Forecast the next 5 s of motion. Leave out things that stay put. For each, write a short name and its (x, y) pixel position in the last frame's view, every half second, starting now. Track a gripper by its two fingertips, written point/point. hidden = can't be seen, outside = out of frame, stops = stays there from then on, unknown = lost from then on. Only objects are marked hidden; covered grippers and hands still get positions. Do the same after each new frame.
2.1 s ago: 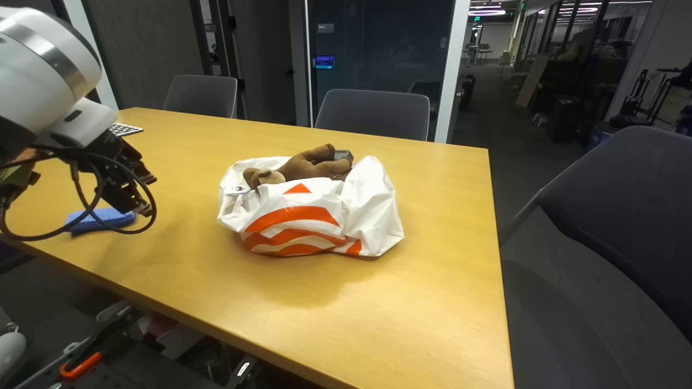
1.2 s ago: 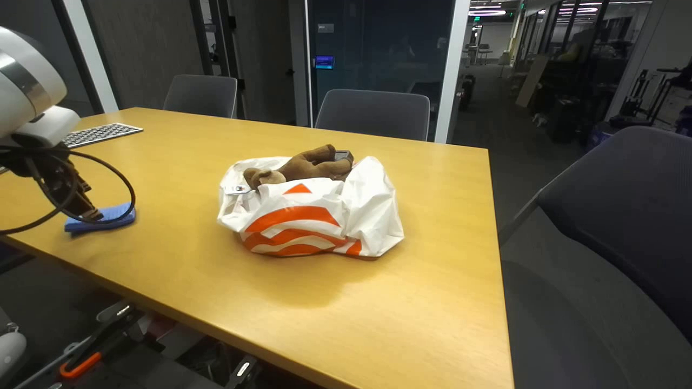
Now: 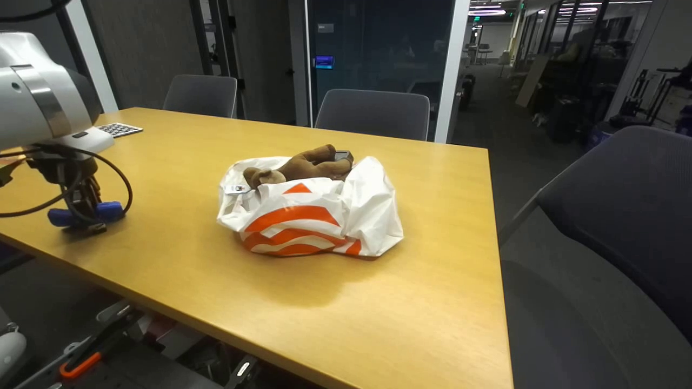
blue folded cloth: (86, 214) (71, 213) (42, 207) (78, 184) (155, 105) (199, 107) (235, 128) (248, 134) (261, 142) (264, 154) (268, 166)
gripper: (100, 232)/(100, 216) (91, 227)/(91, 223) (67, 219)/(67, 215) (104, 196)/(103, 194) (179, 113)/(179, 112) (222, 114)/(220, 112) (255, 138)/(253, 136) (266, 144)/(264, 143) (278, 153)/(276, 151) (283, 159)/(272, 150) (246, 167)/(229, 151)

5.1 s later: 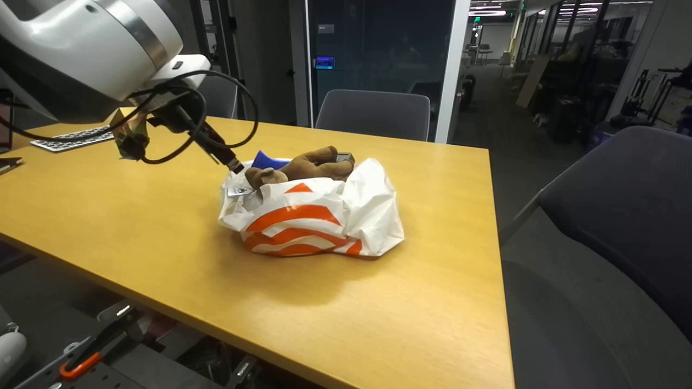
blue folded cloth: (268, 168) (268, 168) (268, 168) (268, 168) (270, 169) (272, 171) (272, 171) (272, 171) (265, 170) (251, 170) (237, 170)
white and orange plastic bag: (310, 209) (310, 209) (310, 209) (310, 209) (311, 209) (311, 209) (312, 209) (312, 208) (301, 199) (280, 184) (259, 168)
brown plush toy: (299, 171) (299, 171) (299, 171) (299, 171) (300, 171) (302, 171) (302, 171) (302, 171) (297, 171) (288, 173) (270, 175)
gray rectangular device: (331, 164) (331, 164) (331, 164) (331, 164) (332, 165) (333, 165) (333, 165) (333, 165) (320, 162) (297, 157) (279, 153)
gripper: (239, 170)/(223, 154) (241, 172)/(225, 157) (207, 167)/(187, 153) (223, 154)/(202, 143) (243, 166)/(223, 154) (250, 180)/(233, 171) (245, 178)/(239, 176) (245, 177)/(244, 177) (229, 150)/(228, 150) (211, 107)/(211, 107) (208, 61)/(207, 61)

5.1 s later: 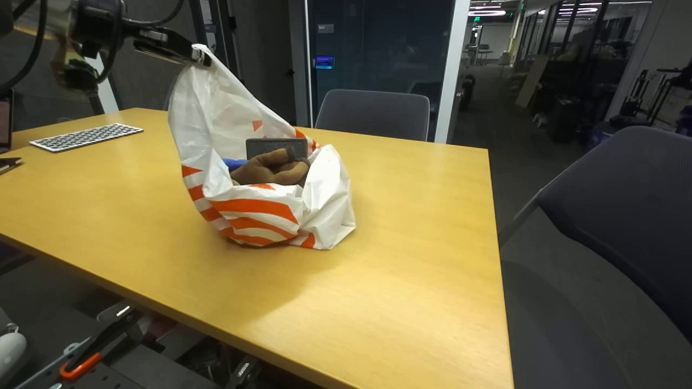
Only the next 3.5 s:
gripper: (208, 61)/(207, 61) (210, 87)/(205, 86) (228, 86)/(212, 80) (231, 89)/(217, 73) (235, 54)/(221, 27) (226, 90)/(217, 63) (223, 116)/(233, 98) (186, 94)/(193, 81)

